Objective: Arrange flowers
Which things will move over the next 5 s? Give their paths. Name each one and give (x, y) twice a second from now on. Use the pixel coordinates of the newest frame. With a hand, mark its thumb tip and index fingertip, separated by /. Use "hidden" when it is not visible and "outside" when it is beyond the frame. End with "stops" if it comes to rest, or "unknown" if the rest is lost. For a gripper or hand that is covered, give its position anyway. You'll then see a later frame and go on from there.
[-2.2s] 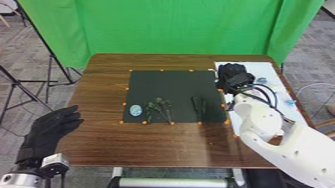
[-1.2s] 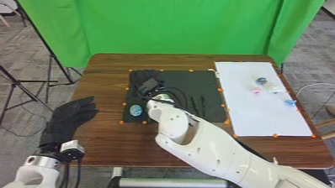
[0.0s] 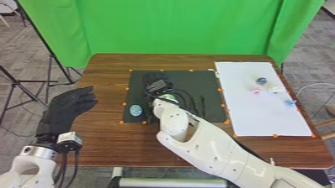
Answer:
left black-gloved robot hand: (85, 109)/(98, 101) (86, 109)/(99, 101) (87, 109)/(99, 101) (84, 108)/(96, 101) (74, 114)/(87, 106) (70, 126)/(82, 119) (75, 129)/(88, 122) (78, 128)/(91, 121) stops
right black-gloved robot hand: (146, 98)/(145, 91) (145, 100)/(144, 93) (145, 102)/(143, 96) (145, 102)/(142, 94) (142, 98)/(139, 87) (186, 79)/(190, 67) (248, 84)/(256, 76) (275, 95)/(282, 91) (279, 99)/(285, 95) (281, 104)/(286, 99) (284, 105)/(288, 99)

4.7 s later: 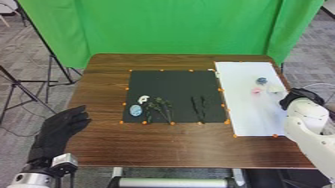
left black-gloved robot hand: (79, 127)/(92, 120) (79, 127)/(92, 120) (77, 128)/(90, 121) (74, 126)/(87, 119) (73, 124)/(86, 116) (75, 121)/(88, 113) (77, 118)/(90, 111) (77, 119)/(90, 112) (77, 121)/(90, 113) (77, 123)/(90, 116) (77, 126)/(90, 118)
right black-gloved robot hand: (282, 107)/(287, 100) (285, 104)/(288, 98) (260, 89)/(263, 83) (194, 88)/(194, 81) (158, 96)/(156, 89) (152, 102)/(150, 95) (153, 103)/(152, 96) (152, 104)/(151, 97) (150, 105)/(148, 98) (187, 95)/(188, 88) (226, 84)/(230, 78)

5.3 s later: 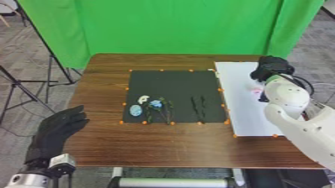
left black-gloved robot hand: (77, 127)/(90, 120) (77, 126)/(90, 119) (78, 126)/(90, 119) (79, 125)/(91, 118) (78, 125)/(91, 117) (77, 125)/(89, 117) (75, 125)/(87, 117) (77, 122)/(90, 115) (78, 120)/(91, 113) stops
right black-gloved robot hand: (252, 77)/(259, 72) (254, 84)/(260, 79) (252, 90)/(258, 84) (251, 93)/(256, 88) (253, 93)/(256, 87) (243, 87)/(245, 81) (225, 78)/(227, 72) (171, 87)/(171, 80) (168, 93)/(167, 86) (165, 99)/(164, 92) (165, 101)/(164, 94)

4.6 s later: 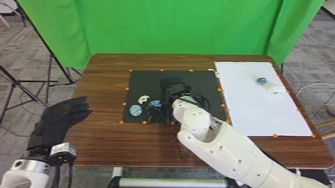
left black-gloved robot hand: (80, 118)/(92, 111) (79, 119)/(92, 112) (79, 120)/(92, 113) (79, 122)/(92, 115) (78, 124)/(90, 117) (75, 126)/(88, 119) (78, 125)/(91, 117) (80, 124)/(93, 116) stops
right black-gloved robot hand: (164, 100)/(163, 93) (166, 101)/(165, 94) (168, 101)/(167, 94) (170, 98)/(169, 90) (176, 89)/(177, 79) (191, 74)/(199, 64) (238, 78)/(246, 70) (275, 83)/(283, 77) (274, 90)/(280, 84) (267, 94)/(274, 88) (269, 95)/(274, 88)

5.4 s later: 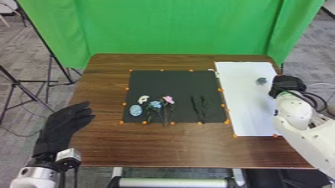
large white flower: hidden (245, 69) (202, 75) (198, 80) (195, 85) (193, 90) (192, 93) stops
left black-gloved robot hand: (82, 123)/(95, 115) (81, 124)/(93, 116) (80, 123)/(93, 116) (81, 123)/(93, 115) (81, 122)/(94, 115) (78, 125)/(91, 117) (77, 127)/(90, 120) (79, 127)/(92, 120) (83, 126)/(95, 119) stops
right black-gloved robot hand: (271, 95)/(274, 88) (245, 76)/(248, 69) (203, 82)/(203, 74) (200, 86)/(199, 78) (197, 91)/(196, 83) (196, 95)/(195, 86) (198, 96)/(198, 87) (214, 89)/(217, 80) (237, 78)/(244, 71) (246, 80)/(252, 73) (250, 85)/(256, 78)

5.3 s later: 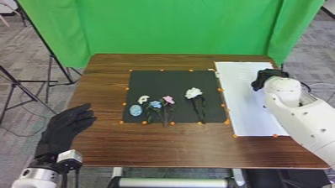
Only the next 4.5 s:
dark blue-green flower: hidden hidden hidden (250, 85) (240, 92) (226, 102) (215, 105) (209, 107) stops
right black-gloved robot hand: (253, 88)/(259, 81) (255, 89)/(258, 83) (255, 88)/(258, 82) (248, 84)/(251, 78) (236, 90)/(238, 84) (223, 100)/(223, 93) (213, 103)/(213, 97) (207, 105)/(207, 98) stops

